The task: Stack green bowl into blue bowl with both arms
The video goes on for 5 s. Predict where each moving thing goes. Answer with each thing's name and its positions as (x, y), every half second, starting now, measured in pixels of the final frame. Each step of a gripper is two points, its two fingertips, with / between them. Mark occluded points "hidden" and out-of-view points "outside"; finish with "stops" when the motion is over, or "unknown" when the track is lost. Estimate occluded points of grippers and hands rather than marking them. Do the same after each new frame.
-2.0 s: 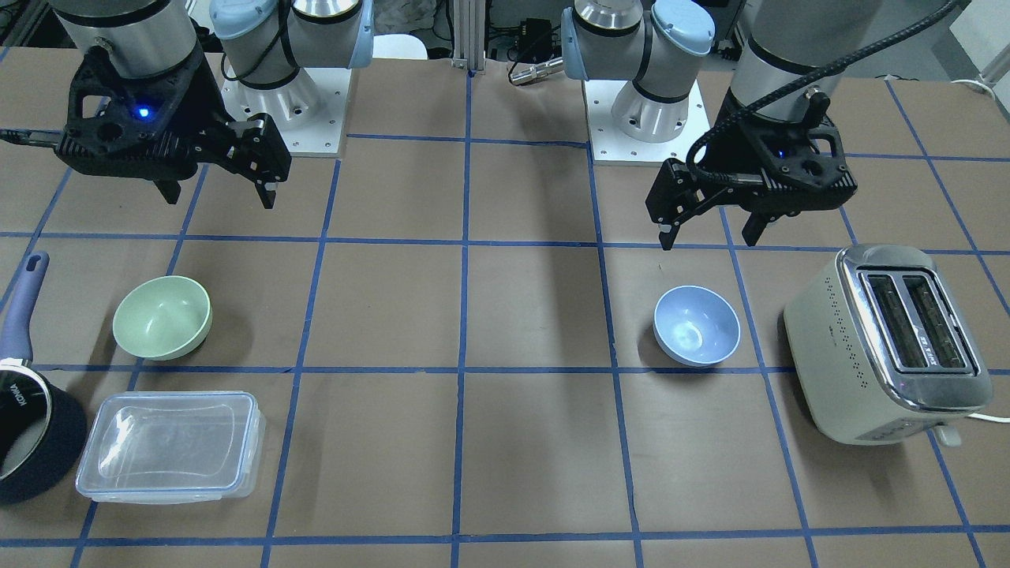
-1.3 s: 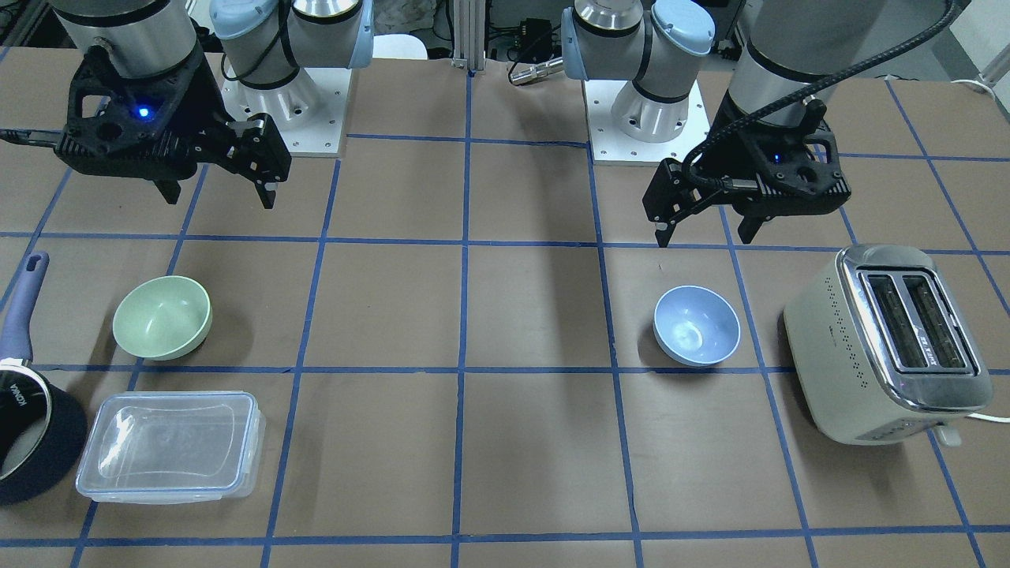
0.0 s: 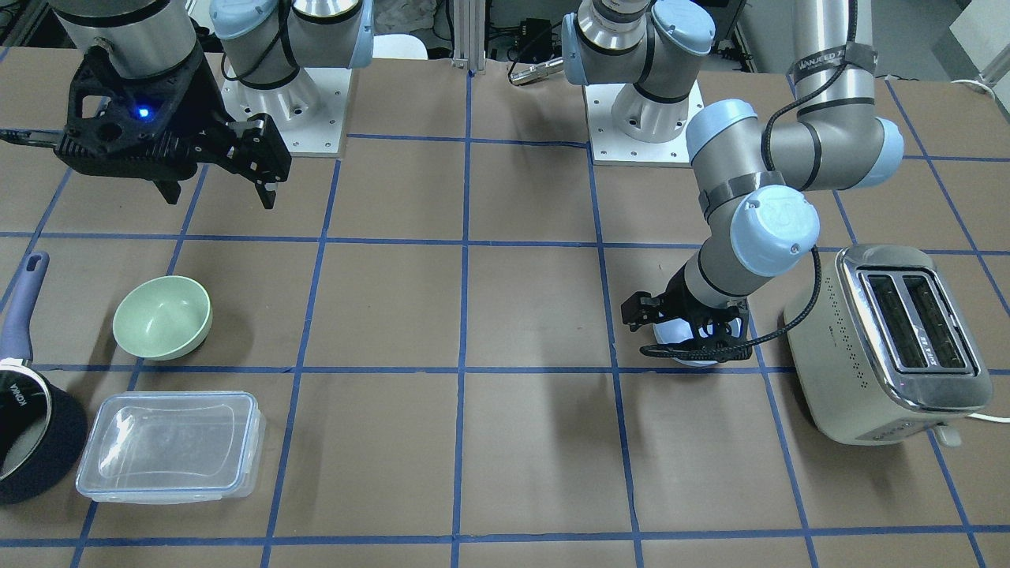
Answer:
blue bowl: (696, 325) (696, 325) (696, 325) (634, 327) (540, 329) (487, 337) (478, 350) (474, 363) stops
robot's left gripper: (685, 322)/(630, 322) (673, 323)/(629, 328) (653, 328)/(642, 330) (637, 335)/(634, 335) (500, 331)/(497, 331) (438, 336)/(435, 336) (440, 356)/(437, 357) (471, 364)/(440, 365) (556, 362)/(490, 361) (701, 290)/(630, 283) (761, 222)/(684, 213)
robot's right gripper: (268, 203)/(181, 199) (267, 203)/(181, 199) (267, 203)/(180, 198) (266, 203)/(179, 199) (266, 204)/(179, 199) (266, 204)/(179, 199) (264, 206)/(178, 201) (230, 214)/(142, 211) (161, 253)/(83, 254) (135, 298)/(70, 300) (144, 309)/(92, 312)

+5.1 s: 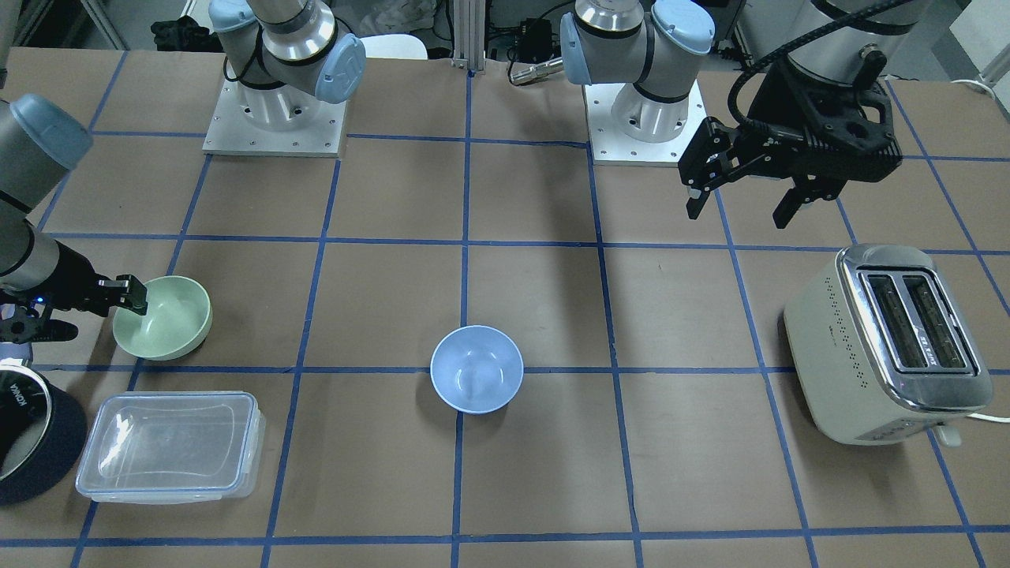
green bowl: (161, 317) (165, 313) (230, 330) (308, 351) (401, 374) (451, 379) (463, 373) (475, 366) stops
robot's right gripper: (147, 309)/(103, 311) (132, 313)/(128, 313) (139, 333)/(137, 334) (244, 356)/(241, 356) (364, 385)/(361, 385) (419, 371)/(416, 371) (430, 367)/(427, 367) (434, 367)/(417, 368) (400, 340)/(333, 342) (335, 280)/(249, 284) (282, 254)/(193, 254)

